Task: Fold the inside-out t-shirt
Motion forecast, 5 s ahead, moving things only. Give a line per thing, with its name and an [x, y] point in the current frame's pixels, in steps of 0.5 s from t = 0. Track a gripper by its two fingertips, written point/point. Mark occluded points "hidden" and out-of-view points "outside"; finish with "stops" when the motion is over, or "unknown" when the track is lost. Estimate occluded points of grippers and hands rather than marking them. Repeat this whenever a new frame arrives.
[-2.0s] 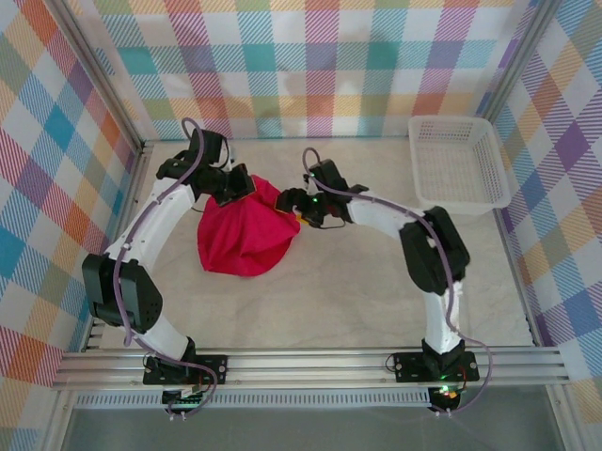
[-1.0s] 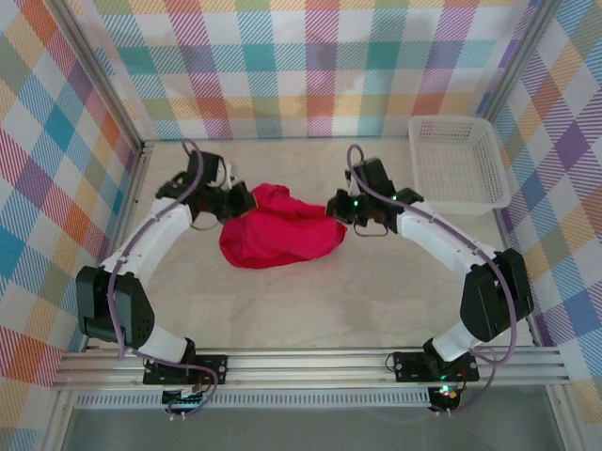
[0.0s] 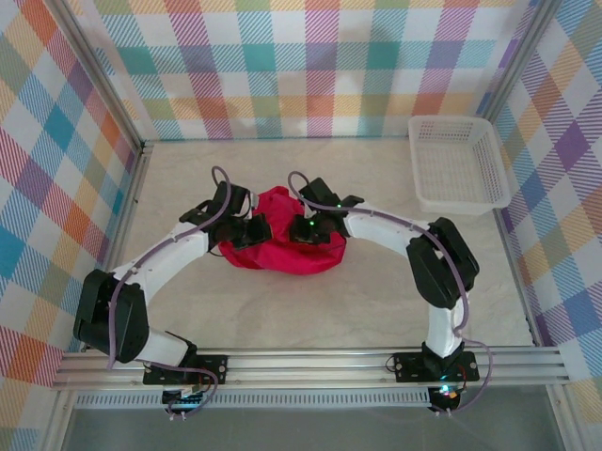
red t-shirt: [282, 233] [283, 234] [284, 234] [284, 235] [283, 233] [280, 230] [302, 224] [323, 232] [328, 239] [322, 241] [314, 236]
robot's left gripper: [269, 236]/[270, 236] [263, 228]/[264, 227] [258, 234]/[275, 232] [278, 253]/[293, 255] [283, 242]/[284, 242] [281, 209]/[282, 209] [256, 172]/[257, 172] [285, 236]/[286, 236] [296, 256]/[297, 256] [296, 255]/[296, 255] [272, 239]/[273, 239]
robot's right gripper: [292, 237]/[297, 238] [298, 188]/[299, 188] [317, 223]/[320, 223] [325, 235]/[332, 237] [308, 248]/[324, 252] [307, 233]/[307, 233] [352, 178]/[353, 179] [349, 227]/[352, 229] [320, 227]/[336, 230] [298, 250]/[313, 253] [303, 200]/[305, 200]

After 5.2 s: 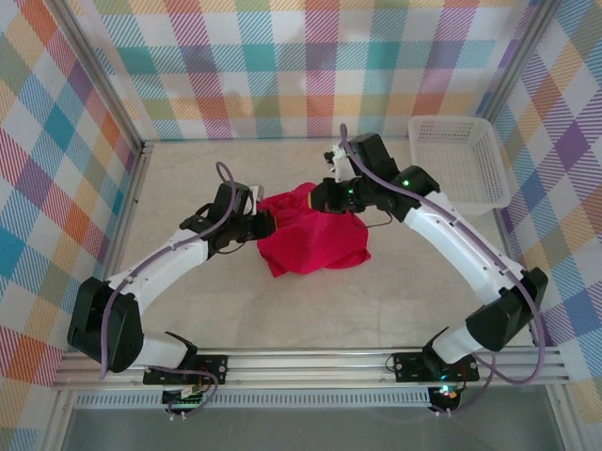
red t-shirt: [311, 233] [310, 234] [308, 234] [307, 235] [285, 233] [279, 231] [271, 194] [257, 178] [260, 192] [275, 207] [290, 222]
robot's left gripper: [272, 224]/[272, 224] [278, 241]/[279, 241] [276, 243]/[276, 243] [262, 228]/[262, 228] [262, 192]/[262, 192] [262, 194]/[263, 194] [228, 165]/[229, 165] [199, 98]/[200, 98] [250, 174]/[265, 169] [246, 275]/[263, 273] [247, 287]/[264, 283]
robot's right gripper: [312, 201]/[313, 201] [332, 234]/[346, 238] [308, 230]/[324, 234] [303, 179]/[303, 179] [298, 167]/[319, 170] [282, 211]/[292, 214] [306, 145]/[307, 145] [340, 111]/[341, 111] [360, 182]/[361, 183] [383, 185]/[384, 185] [382, 180]/[383, 181]

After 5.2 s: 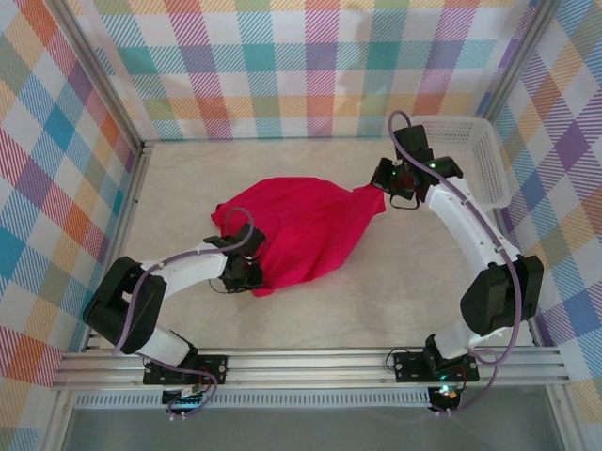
red t-shirt: [296, 228] [286, 223] [276, 218] [278, 231] [280, 235] [279, 234] [277, 231] stops
robot's left gripper: [251, 287]/[255, 286] [196, 173]/[196, 172] [162, 127]/[162, 127] [214, 173]/[230, 170] [300, 239]/[317, 243] [311, 258]/[313, 258] [295, 226]/[295, 226] [289, 217]/[293, 217] [282, 234]/[300, 234] [312, 240]/[319, 241] [303, 227]/[303, 227]
robot's right gripper: [381, 180]/[382, 180] [402, 153]/[403, 154] [413, 150]/[414, 151] [364, 172]/[378, 176] [369, 236]/[374, 239] [339, 248]/[348, 253] [342, 220]/[342, 220] [346, 197]/[347, 198] [342, 199]/[352, 203] [338, 223]/[346, 227] [316, 228]/[324, 232]

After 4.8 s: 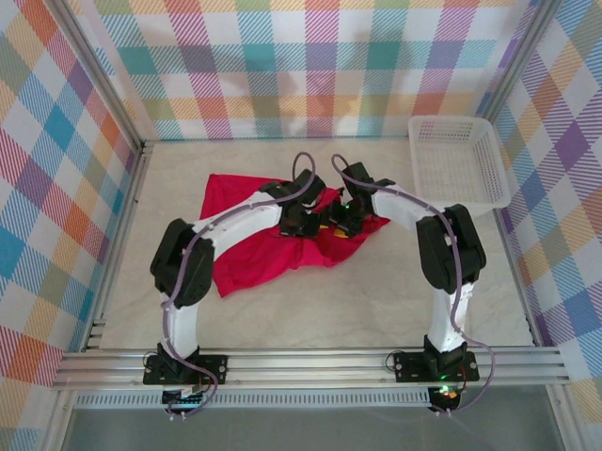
robot's left gripper: [308, 233]/[308, 233] [285, 236]/[285, 236] [296, 240]/[296, 240] [292, 246]/[292, 246] [287, 241]/[287, 241] [281, 251]/[282, 251] [281, 254]/[281, 254] [282, 248]/[282, 248] [281, 244]/[288, 243] [297, 251]/[311, 250] [309, 232]/[310, 232]
robot's right gripper: [320, 226]/[334, 232] [328, 223]/[328, 223] [360, 227]/[360, 227] [343, 218]/[352, 220] [330, 253]/[335, 254] [331, 247]/[345, 251] [313, 243]/[324, 246] [313, 227]/[314, 227] [315, 228]/[316, 228] [314, 226]/[314, 227] [316, 219]/[317, 219]

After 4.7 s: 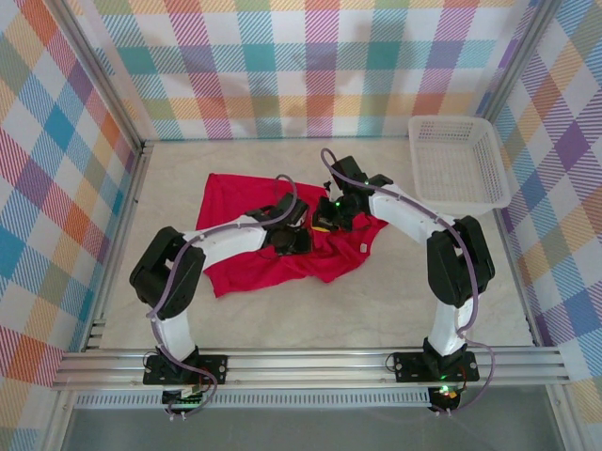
robot's left gripper: [304, 248]/[307, 248] [315, 228]/[315, 228] [296, 253]/[296, 253] [298, 249]/[298, 249] [290, 240]/[290, 240] [292, 239]/[293, 239] [292, 239]/[292, 239] [291, 237]/[291, 237] [292, 236]/[293, 236] [309, 238]/[309, 238] [312, 229]/[312, 229]
robot's right gripper: [314, 226]/[314, 227] [315, 209]/[316, 209] [331, 216]/[339, 218] [307, 248]/[316, 250] [315, 226]/[316, 226] [307, 231]/[318, 232] [300, 241]/[309, 242] [309, 223]/[309, 223] [325, 215]/[326, 215] [343, 237]/[344, 238] [326, 241]/[331, 242]

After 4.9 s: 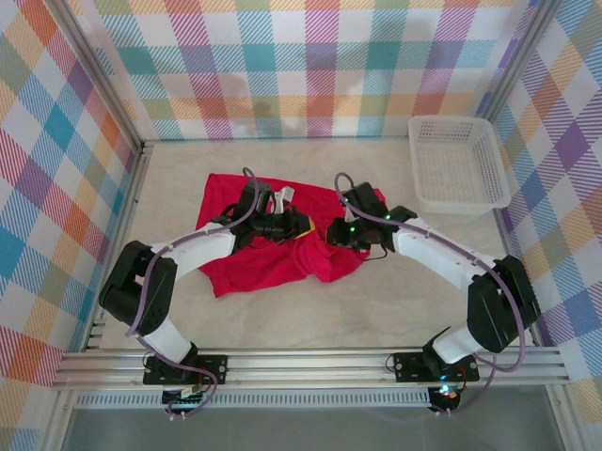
robot's left gripper: [313, 227]/[313, 227] [309, 231]/[309, 231] [305, 231]/[306, 230] [300, 227]/[300, 226] [302, 227]/[303, 227] [310, 232]/[311, 232] [310, 233]/[311, 232] [304, 236]/[309, 233] [284, 246]/[290, 243] [316, 232]/[325, 230] [336, 243]/[349, 242]
robot's right gripper: [330, 237]/[336, 239] [311, 233]/[324, 236] [315, 230]/[316, 230] [316, 215]/[317, 215] [334, 216]/[336, 217] [337, 237]/[352, 241] [324, 224]/[338, 228] [331, 222]/[332, 222] [363, 197]/[363, 197] [353, 220]/[354, 220] [354, 216]/[355, 216]

